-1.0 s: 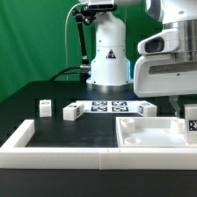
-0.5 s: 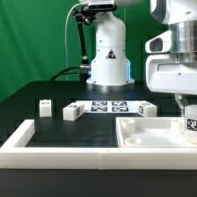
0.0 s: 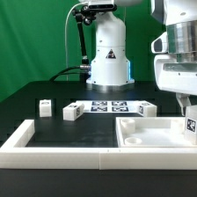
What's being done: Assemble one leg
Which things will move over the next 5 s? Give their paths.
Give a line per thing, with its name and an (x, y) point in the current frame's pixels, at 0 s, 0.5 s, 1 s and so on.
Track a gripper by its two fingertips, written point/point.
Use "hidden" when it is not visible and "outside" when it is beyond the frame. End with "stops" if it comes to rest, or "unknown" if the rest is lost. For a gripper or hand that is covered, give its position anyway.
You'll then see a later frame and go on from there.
gripper: (193, 117)/outside (180, 117)/outside (179, 119)/outside (181, 120)/outside (182, 121)/outside (190, 120)/outside (188, 120)/outside (188, 119)/outside (191, 118)/outside (188, 117)/outside (179, 118)/outside

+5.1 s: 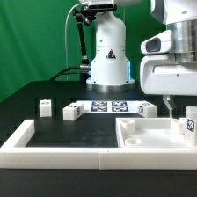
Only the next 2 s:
gripper: (180, 118)/outside (180, 120)/outside (178, 121)/outside (188, 120)/outside (188, 119)/outside

